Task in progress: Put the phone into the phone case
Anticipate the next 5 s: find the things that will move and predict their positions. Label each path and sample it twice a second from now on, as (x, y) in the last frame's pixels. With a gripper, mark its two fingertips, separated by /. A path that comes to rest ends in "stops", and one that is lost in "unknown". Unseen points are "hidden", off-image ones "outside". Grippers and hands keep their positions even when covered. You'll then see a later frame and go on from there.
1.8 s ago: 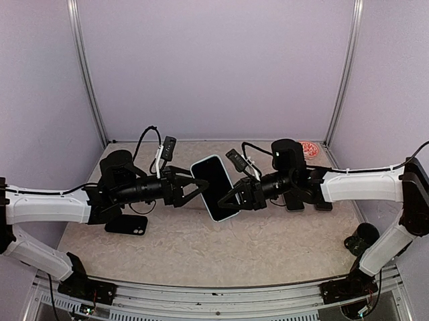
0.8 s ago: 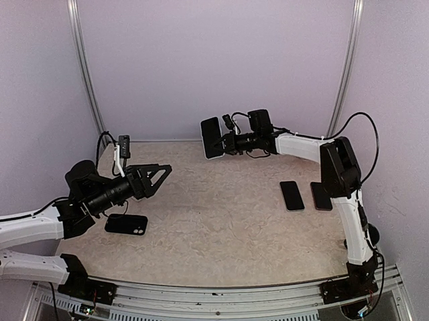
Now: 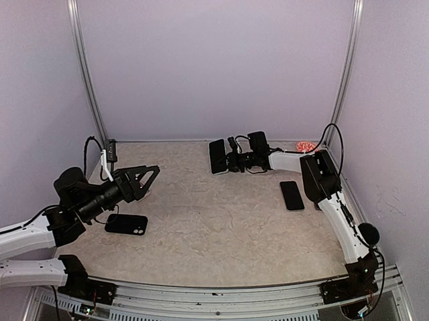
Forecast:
robot's left gripper: (146, 167)/(158, 168) (148, 171)/(160, 170) (148, 174)/(160, 173) (148, 174)/(160, 173) (147, 176)/(158, 174) (144, 175)/(154, 173) (145, 177)/(156, 174) (140, 182)/(157, 174) (122, 191)/(140, 176) (118, 192)/(134, 175) (124, 199)/(139, 188)
robot's right gripper: (219, 164)/(220, 165) (220, 162)/(224, 165) (223, 164)/(230, 169) (228, 174)/(238, 176) (216, 177)/(225, 179) (211, 171)/(221, 173) (214, 169)/(224, 171) (220, 179)/(236, 175) (241, 174)/(261, 167) (251, 175)/(271, 169) (253, 178)/(274, 172)

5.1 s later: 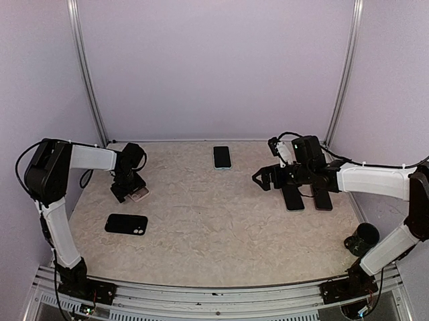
pink phone case: (136, 189) (136, 189) (138, 190) (166, 181) (211, 190) (220, 209) (223, 228) (220, 230) (215, 226) (210, 222) (210, 220)
robot's left gripper: (123, 200)/(138, 189) (128, 199)/(134, 195) (131, 198)/(132, 197) (156, 190)/(157, 190) (197, 191)/(197, 191) (213, 211)/(213, 212) (210, 225)/(211, 227) (204, 212)/(209, 228) (199, 214)/(205, 230) (188, 198)/(194, 213) (188, 177)/(196, 191)
robot's right gripper: (253, 178)/(274, 172) (252, 178)/(273, 172) (252, 178)/(273, 172) (255, 173)/(276, 167) (267, 166)/(288, 162) (280, 167)/(301, 167) (281, 172)/(302, 173) (280, 172)/(301, 173) (279, 172)/(300, 173) (279, 174)/(300, 174) (281, 191)/(303, 191)

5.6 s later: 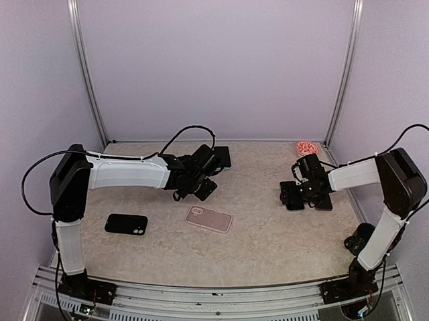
black phone with silver edge: (292, 196) (292, 196) (291, 196) (283, 197) (279, 198) (280, 199) (279, 199) (279, 199) (277, 199) (276, 199) (268, 198)
robot's left gripper: (185, 167)/(205, 187) (185, 166)/(209, 182) (178, 162)/(204, 175) (174, 164)/(201, 172) (176, 169)/(203, 175) (173, 174)/(200, 180) (171, 174)/(198, 179) (170, 175)/(197, 179) (169, 175)/(196, 179) (174, 177)/(201, 181) (185, 187)/(210, 191)
robot's right gripper: (281, 197)/(304, 196) (281, 197)/(302, 195) (283, 196)/(299, 194) (276, 196)/(292, 193) (268, 197)/(288, 191) (267, 200)/(288, 192) (268, 203)/(287, 195) (269, 202)/(287, 195) (270, 200)/(285, 195) (269, 203)/(283, 195) (261, 202)/(275, 193)

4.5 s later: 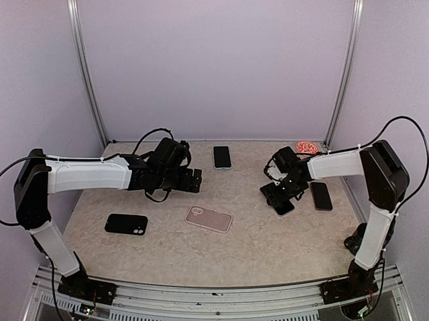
black phone with silver edge: (277, 199) (269, 198) (259, 198) (251, 200) (246, 202) (244, 203) (244, 204) (238, 203) (231, 190) (228, 176) (228, 170)
robot's left gripper: (174, 177)/(200, 180) (184, 187)/(209, 190) (200, 188)/(220, 188) (216, 191)/(230, 189) (225, 189)/(234, 186) (228, 191)/(233, 189) (233, 191)/(234, 191) (228, 196)/(229, 196) (219, 176)/(220, 176) (210, 169)/(211, 169) (208, 163)/(208, 163)
robot's right gripper: (269, 202)/(283, 195) (262, 202)/(276, 192) (251, 204)/(265, 192) (242, 209)/(255, 194) (240, 211)/(251, 195) (237, 211)/(248, 194) (238, 212)/(250, 194) (237, 211)/(254, 187) (247, 188)/(267, 172) (257, 176)/(267, 165) (252, 178)/(253, 173)

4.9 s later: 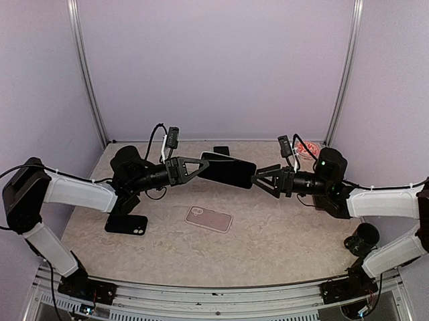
black phone with silver edge: (227, 170) (235, 171) (240, 172) (241, 172) (242, 172) (240, 176) (241, 182) (238, 195) (228, 202) (219, 208) (214, 212)
robot's left gripper: (208, 163)/(208, 163) (218, 164)/(219, 164) (223, 165)/(224, 165) (224, 165)/(224, 164) (223, 165)/(223, 165) (214, 163)/(217, 161) (194, 170)/(201, 165) (180, 187)/(190, 180) (174, 194)/(185, 186) (172, 195)/(183, 186) (175, 199)/(185, 190)
robot's right gripper: (252, 178)/(254, 173) (252, 175)/(247, 174) (251, 175)/(245, 175) (248, 176)/(245, 176) (245, 177)/(245, 177) (244, 180)/(244, 180) (245, 186)/(245, 186) (240, 198)/(241, 198) (226, 203)/(227, 204) (220, 210)/(221, 211) (214, 214)/(215, 215)

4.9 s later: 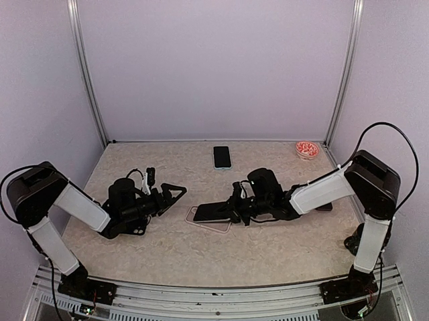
black phone with silver edge: (214, 212) (212, 212) (210, 213) (208, 213) (207, 214) (207, 214) (207, 214) (207, 213) (205, 214) stops
robot's left gripper: (175, 199)/(185, 190) (177, 203)/(187, 193) (180, 208)/(190, 199) (185, 211)/(195, 201) (191, 212)/(200, 203) (185, 207)/(196, 198) (188, 208)/(201, 200) (188, 208)/(201, 200) (185, 210)/(197, 201) (182, 212)/(194, 203) (181, 216)/(194, 207)
robot's right gripper: (214, 213)/(215, 214) (212, 214)/(212, 214) (210, 213)/(211, 214) (209, 214)/(210, 215) (209, 215)/(209, 216) (209, 215)/(209, 216) (209, 215)/(209, 216) (207, 214)/(208, 215) (205, 215)/(206, 216) (205, 217)/(206, 218) (205, 218)/(206, 219)

